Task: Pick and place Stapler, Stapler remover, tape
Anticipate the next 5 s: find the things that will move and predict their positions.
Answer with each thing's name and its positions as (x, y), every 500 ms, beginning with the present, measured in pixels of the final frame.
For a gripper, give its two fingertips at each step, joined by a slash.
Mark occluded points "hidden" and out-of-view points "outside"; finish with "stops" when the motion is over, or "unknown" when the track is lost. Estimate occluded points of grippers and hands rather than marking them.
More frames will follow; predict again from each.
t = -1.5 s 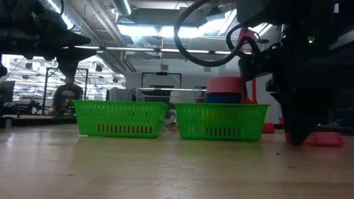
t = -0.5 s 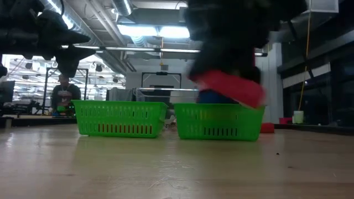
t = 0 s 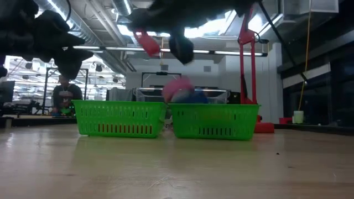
red stapler: (146, 41) (139, 29) (132, 17) (131, 15) (129, 19) (120, 42) (112, 66) (103, 91) (100, 113) (100, 118) (100, 118)
pink tape roll: (178, 91) (164, 101) (150, 111) (148, 113) stops
blue tape roll: (192, 100) (190, 107) (188, 114) stops
robot's left gripper: (92, 53)/(84, 42) (102, 41)/(94, 29) (123, 29)/(118, 19) (133, 16)/(127, 1) (132, 8)/(130, 3) (127, 14)/(126, 12) (105, 67)/(103, 65) (115, 82)/(112, 79) (115, 80)/(111, 76) (116, 39)/(113, 36) (110, 36)/(109, 33)
robot's right gripper: (130, 24)/(130, 24) (128, 12)/(128, 12) (125, 1)/(125, 1) outside outside outside outside/(127, 5) outside/(127, 5) (123, 2)/(129, 13) (139, 17)/(143, 27) (139, 43)/(136, 46)

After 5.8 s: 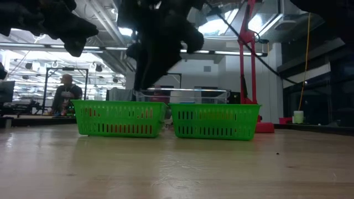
red stapler: (100, 118) (102, 119) (105, 120) stops
pink tape roll: (148, 113) (148, 113) (149, 113) (152, 104) (161, 82) (170, 59) (188, 47) (210, 72) (214, 93) (214, 99) (213, 101)
robot's right gripper: (142, 81)/(136, 82) (144, 98)/(136, 97) (152, 114)/(146, 113) (143, 88)/(141, 88) (131, 32)/(131, 33) (155, 41)/(155, 42) (181, 38)/(181, 40) (211, 64)/(211, 65) (207, 84)/(207, 85) (212, 92)/(210, 93) (220, 88)/(214, 93)

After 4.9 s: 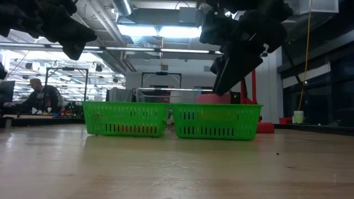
robot's left gripper: (96, 37)/(95, 34) (96, 37)/(95, 34) (96, 37)/(95, 34) (96, 37)/(95, 34) (96, 37)/(95, 34) (96, 37)/(95, 34) (96, 37)/(95, 34) (96, 37)/(95, 34) (99, 40)/(98, 38) (97, 37)/(96, 35) (93, 46)/(92, 45)
robot's right gripper: (217, 89)/(212, 94) (217, 64)/(210, 70) (225, 40)/(218, 49) (259, 49)/(254, 56) (275, 25)/(269, 33) (277, 41)/(272, 46) (284, 44)/(275, 46) stops

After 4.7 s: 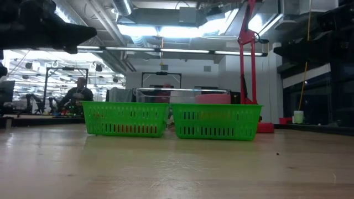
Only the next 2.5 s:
robot's left gripper: (96, 32)/(95, 30) (93, 42)/(91, 40) (93, 47)/(91, 46) stops

